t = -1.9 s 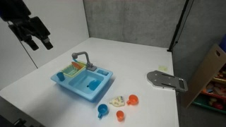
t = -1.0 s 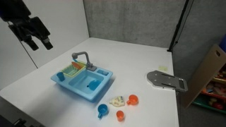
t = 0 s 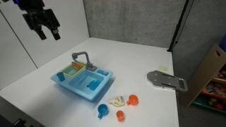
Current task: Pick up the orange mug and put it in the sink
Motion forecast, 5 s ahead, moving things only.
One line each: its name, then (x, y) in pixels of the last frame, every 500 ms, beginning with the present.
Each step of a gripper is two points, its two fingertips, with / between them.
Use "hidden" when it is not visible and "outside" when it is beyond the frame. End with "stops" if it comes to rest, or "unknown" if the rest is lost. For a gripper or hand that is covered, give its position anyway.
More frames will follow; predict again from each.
gripper: (58, 40)/(45, 40) (74, 52)/(63, 49) (90, 60)/(79, 54) (95, 61)/(85, 55) (95, 61)/(85, 55) (101, 64)/(91, 58) (109, 74)/(100, 65) (118, 82)/(109, 74) (122, 92)/(114, 83) (123, 93)/(115, 85) (125, 94)/(117, 85)

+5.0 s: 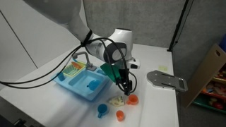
orange mug: (133, 100) (133, 100) (133, 100) (132, 100) (131, 100) (130, 98) (125, 92) (115, 88) (111, 87) (108, 86) (102, 83)
gripper: (125, 94)/(117, 85) (130, 96)/(123, 87) (134, 100)/(127, 90) (136, 105)/(128, 95) (133, 105)/(129, 98) (132, 102)/(127, 95) (127, 95)/(122, 89) (118, 91)/(112, 86) (113, 91)/(106, 86) (112, 90)/(105, 85) (106, 85)/(99, 81)

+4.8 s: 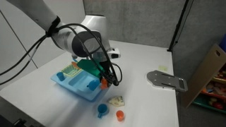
orange mug: (105, 83) (97, 82) (94, 82) (92, 83) (90, 84) (92, 85) (91, 87) (91, 88) stops
gripper: (108, 87)/(102, 83) (101, 84)/(94, 81) (95, 85)/(88, 82) (93, 83)/(86, 81) (93, 86)/(86, 83) (95, 87)/(88, 84) (94, 87)/(87, 85) (95, 88)/(86, 85) (97, 87)/(86, 83) (100, 84)/(89, 80) (102, 87)/(90, 81)

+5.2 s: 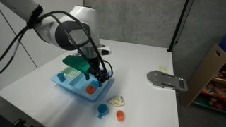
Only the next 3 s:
gripper: (100, 87)/(88, 80) (95, 81)/(82, 75) (94, 82)/(82, 76) (92, 80)/(79, 74) (83, 66)/(70, 62) (72, 49)/(56, 46) (64, 43)/(47, 40)

